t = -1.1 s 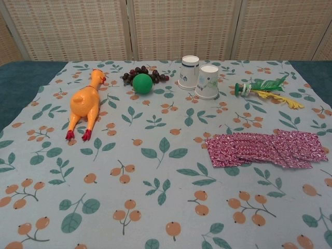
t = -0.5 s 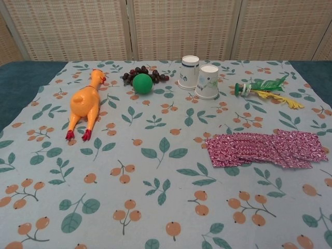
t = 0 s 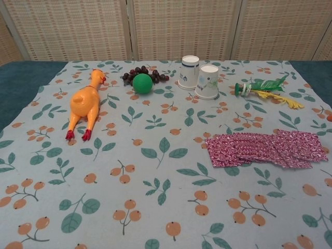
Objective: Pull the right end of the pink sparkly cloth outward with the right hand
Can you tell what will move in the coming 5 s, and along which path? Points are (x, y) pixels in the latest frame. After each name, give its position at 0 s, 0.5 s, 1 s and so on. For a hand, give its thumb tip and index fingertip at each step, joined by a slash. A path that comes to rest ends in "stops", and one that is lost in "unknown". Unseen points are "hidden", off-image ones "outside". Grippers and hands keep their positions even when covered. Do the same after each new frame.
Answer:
pink patterned playing card: (310, 147) (310, 147) (316, 149) (325, 153) (331, 157) hidden hidden hidden hidden hidden hidden
pink patterned playing card: (301, 147) (301, 147) (301, 147) (301, 147) (301, 147) (301, 147) (301, 147) (301, 147) (301, 144) (308, 134) (322, 131)
robot hand with orange fingertip: (331, 130)/(328, 118) (331, 148)/(307, 135) (331, 154)/(310, 143) outside outside outside (331, 154)/(314, 146) (331, 153)/(298, 141) (331, 153)/(299, 140) (331, 145)/(308, 133) (331, 137)/(324, 126)

